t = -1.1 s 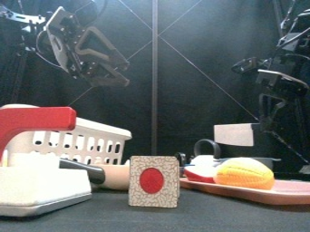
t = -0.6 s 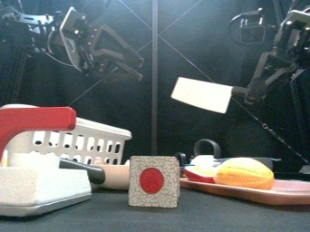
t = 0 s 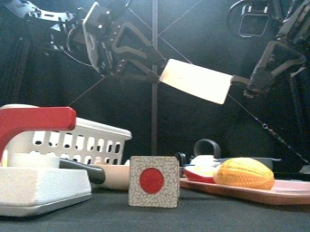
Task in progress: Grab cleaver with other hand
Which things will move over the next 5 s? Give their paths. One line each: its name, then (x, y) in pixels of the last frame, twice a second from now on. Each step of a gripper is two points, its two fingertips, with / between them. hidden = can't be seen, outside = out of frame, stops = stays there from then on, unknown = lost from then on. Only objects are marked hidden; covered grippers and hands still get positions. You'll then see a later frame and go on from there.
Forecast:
toy cleaver with black handle: (203, 82) (198, 82) (198, 84) (198, 87) (196, 88) (190, 84) (184, 91) (183, 92) (185, 90) (188, 87) (190, 84)
left gripper: (165, 63)/(159, 80) (171, 68)/(160, 79) (171, 75)/(168, 78) (172, 80)/(170, 82) (171, 82)/(169, 85) (164, 80)/(162, 83) (158, 86)/(156, 89) (157, 87)/(155, 91) (159, 85)/(158, 89) (162, 82)/(160, 86) (164, 80)/(162, 84)
right gripper: (247, 96)/(253, 92) (242, 96)/(248, 92) (241, 98)/(248, 95) (242, 99)/(249, 96) (243, 93)/(248, 95) (241, 77)/(243, 92) (286, 95)/(298, 96) outside outside outside (232, 96)/(237, 92)

